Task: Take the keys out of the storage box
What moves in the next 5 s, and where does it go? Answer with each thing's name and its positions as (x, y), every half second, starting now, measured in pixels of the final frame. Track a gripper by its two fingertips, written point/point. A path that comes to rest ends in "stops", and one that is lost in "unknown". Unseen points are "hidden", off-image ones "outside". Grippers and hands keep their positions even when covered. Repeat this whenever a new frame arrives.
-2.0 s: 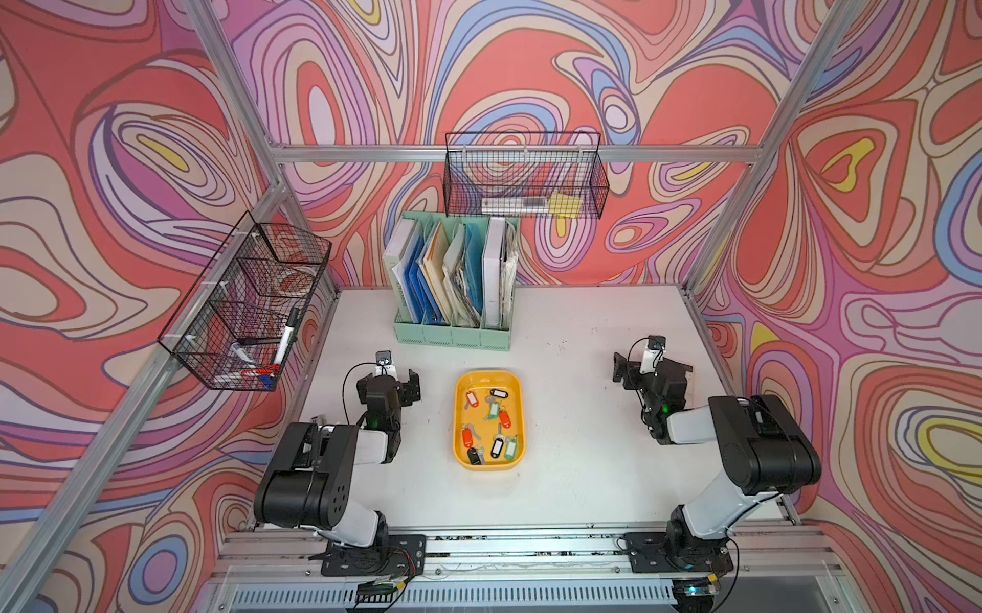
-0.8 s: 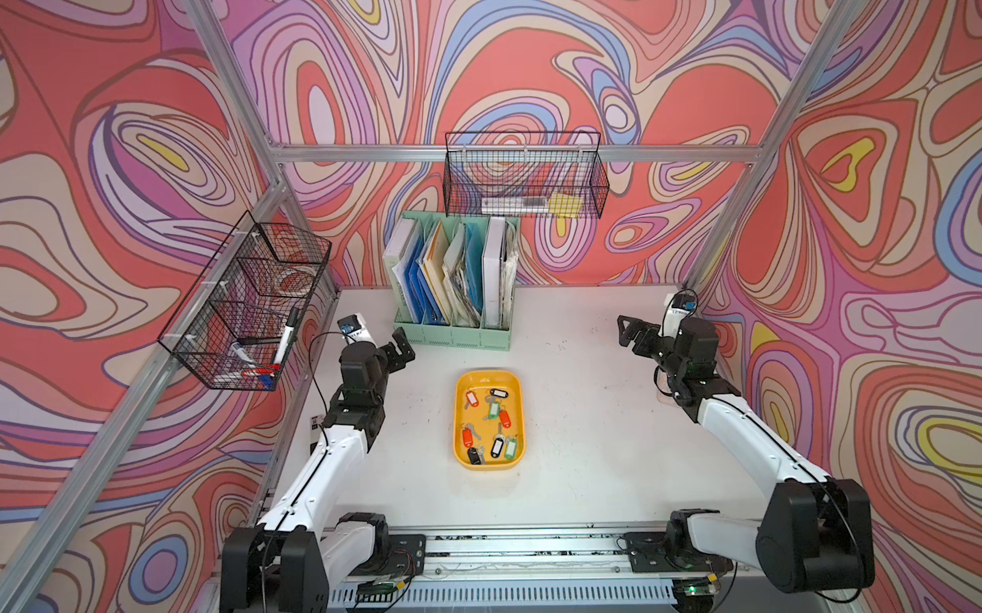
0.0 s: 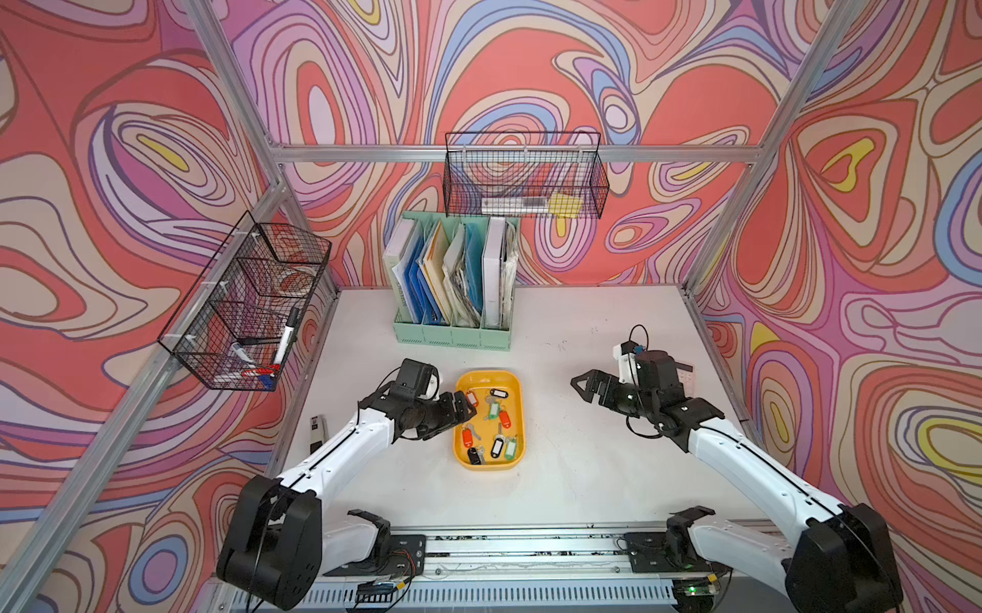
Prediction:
robot's left gripper: (449, 425)/(476, 412) (473, 437)/(498, 426) (450, 423)/(481, 411) (429, 428)/(463, 414) (428, 428)/(463, 415) (428, 428)/(463, 415) (428, 428)/(463, 415) (428, 428)/(463, 415) (427, 428)/(462, 414) stops
robot's right gripper: (573, 382)/(601, 393) (541, 383)/(567, 385) (496, 393)/(514, 387) (498, 392)/(511, 387) (504, 404)/(515, 399) (510, 405)/(517, 402) (510, 407)/(518, 403) (509, 408)/(514, 406) (510, 406)/(511, 406) (508, 387)/(510, 387) (500, 404)/(510, 399)

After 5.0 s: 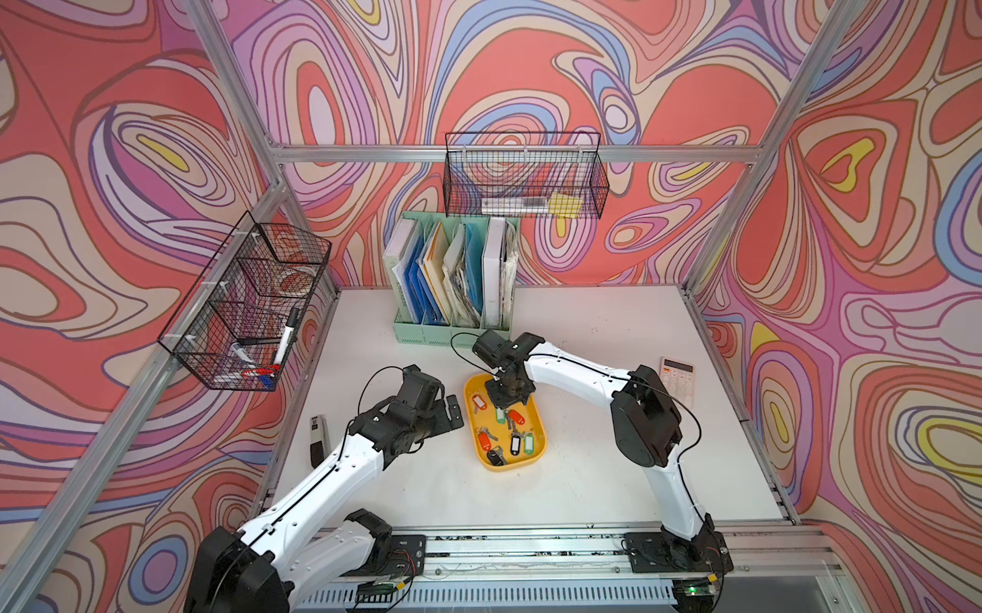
key with red tag: (516, 414) (516, 413) (517, 411) (517, 408) (518, 409) (518, 411) (516, 412) (516, 414) (516, 409) (517, 389) (554, 355)
robot's right gripper: (500, 404)/(510, 399) (503, 409)/(513, 405) (505, 410)/(510, 408) (509, 410)/(510, 410) (510, 408)/(511, 408) (505, 411)/(506, 411) (506, 415)/(511, 413) (504, 415)/(507, 414) (507, 415)/(508, 415) (509, 389)/(510, 388) (557, 343)/(558, 343)

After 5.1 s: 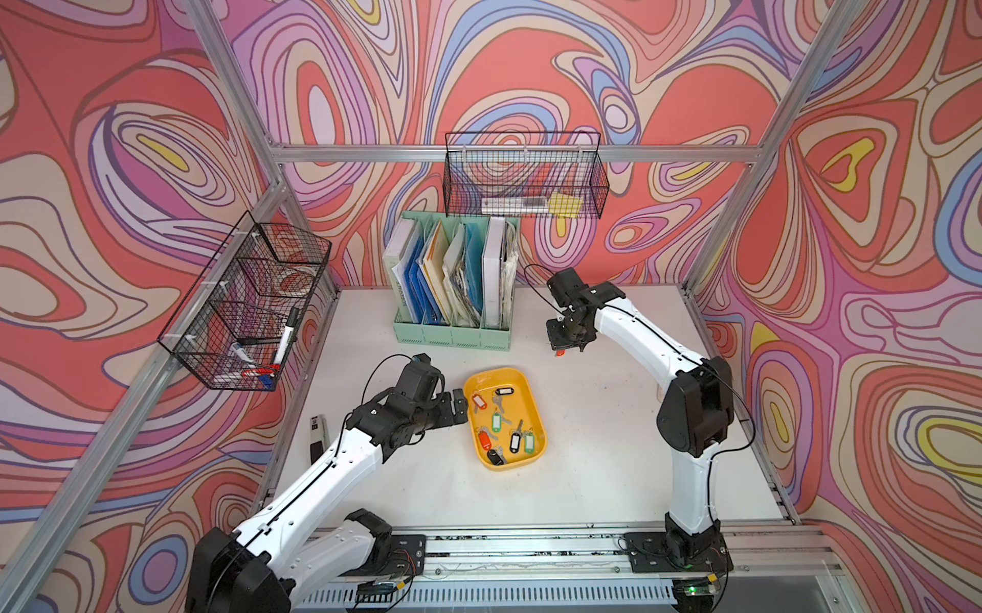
key with green tag: (497, 423) (497, 423) (497, 423) (497, 423) (497, 423) (497, 423) (497, 423) (497, 422) (497, 410) (519, 395) (546, 385)
robot's left gripper: (430, 410)/(467, 403) (438, 409)/(472, 404) (441, 411)/(473, 406) (460, 401)/(487, 400) (486, 403)/(507, 406) (492, 411)/(509, 414) (495, 409)/(510, 412) (498, 408)/(503, 409) (499, 401)/(501, 401) (525, 370)/(527, 370) (549, 375)/(551, 375)
robot's right gripper: (561, 343)/(562, 343) (558, 348)/(559, 347) (557, 348)/(563, 347) (570, 342)/(585, 342) (590, 374)/(616, 376) (590, 391)/(619, 389) (582, 404)/(606, 392) (578, 404)/(602, 391) (577, 402)/(601, 388) (581, 398)/(604, 384) (584, 395)/(608, 381)

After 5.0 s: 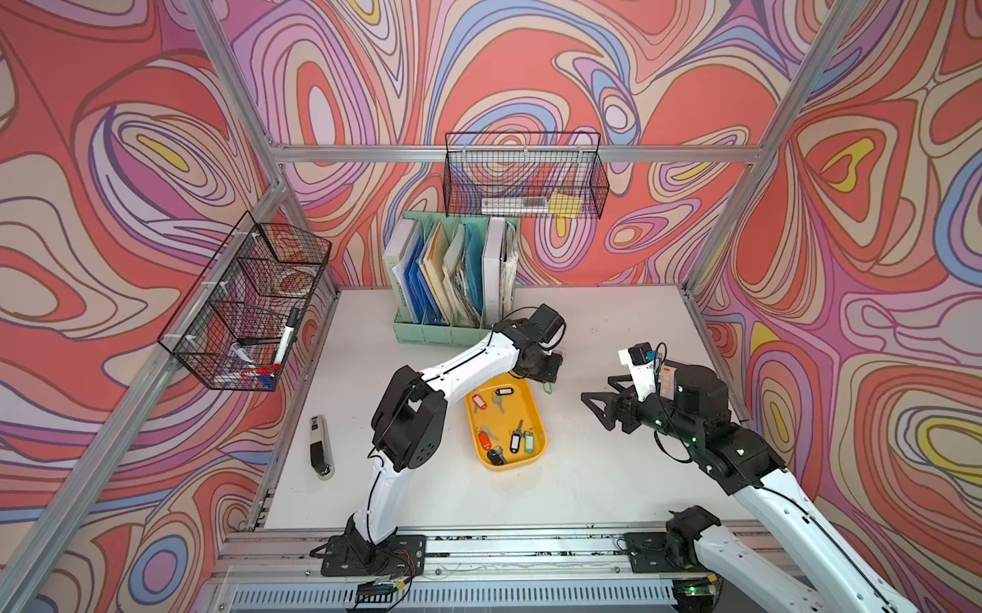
key with black tag: (502, 395) (502, 395) (502, 395) (502, 395) (502, 395) (502, 395) (502, 395) (502, 395) (502, 395) (510, 391) (525, 377)
robot's left gripper: (550, 376)/(551, 376) (558, 370)/(559, 370) (556, 373)/(563, 375) (541, 358)/(557, 362) (500, 376)/(517, 379) (490, 388)/(502, 388) (490, 392)/(501, 392) (491, 394)/(502, 394) (493, 393)/(500, 394) (495, 391)/(496, 391) (516, 374)/(518, 374)

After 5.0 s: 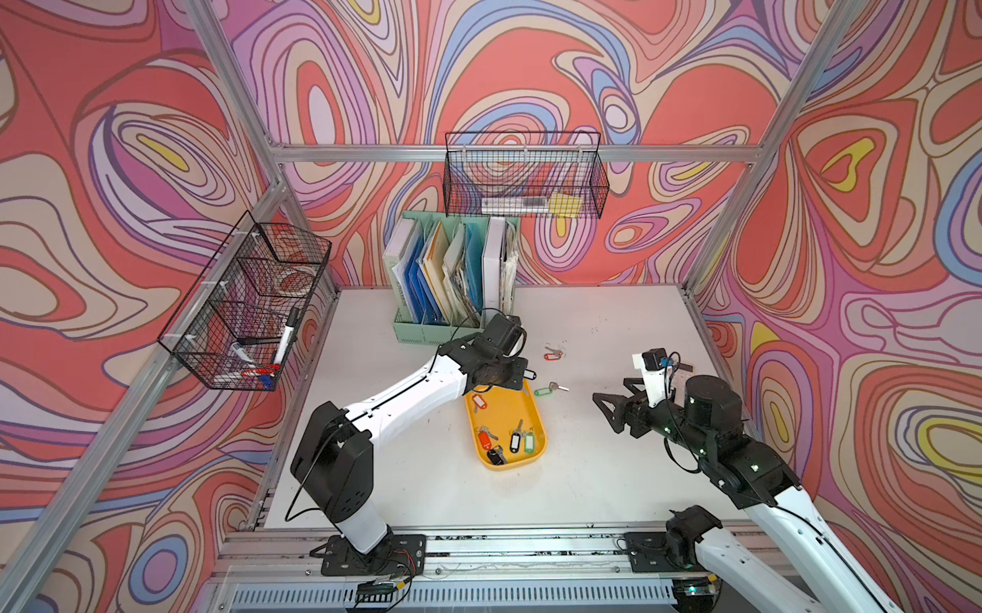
key with black tag: (525, 377) (558, 389) (561, 405) (563, 414) stops
robot's left gripper: (516, 374)/(518, 374) (548, 381)/(549, 382) (555, 398)/(556, 399) (555, 407)/(557, 407) (556, 406)/(559, 407) (550, 391)/(562, 395) (515, 398)/(534, 409) (508, 419)/(525, 430) (510, 427)/(524, 436) stops

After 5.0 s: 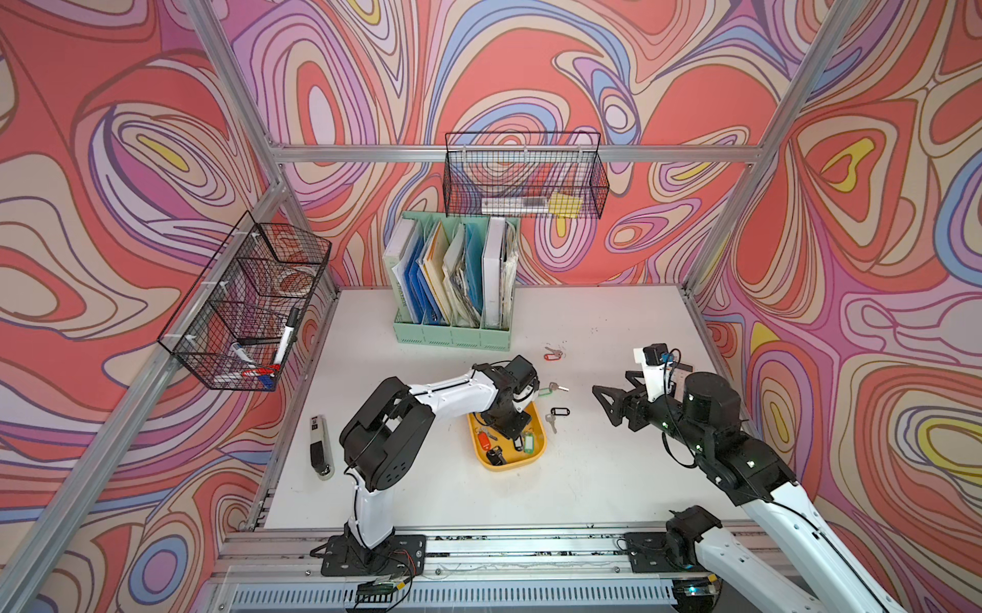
key with black tag: (517, 440) (522, 434) hidden hidden hidden hidden (571, 461) stops
robot's left gripper: (513, 433)/(517, 435) (513, 429)/(514, 429) (519, 411)/(520, 412) (563, 417)/(564, 418) (573, 444)/(574, 445) (570, 447)/(571, 448) (569, 448)/(573, 452) (567, 424)/(579, 435) (510, 402)/(528, 410) (455, 412)/(480, 409) (465, 430)/(485, 424)
robot's right gripper: (595, 388)/(626, 375) (595, 388)/(625, 375) (600, 380)/(632, 368) (619, 364)/(655, 354) (644, 360)/(686, 354) (645, 361)/(687, 357) (644, 359)/(687, 355) (634, 360)/(675, 355) (594, 361)/(621, 353) (557, 371)/(573, 369) (524, 394)/(538, 388)

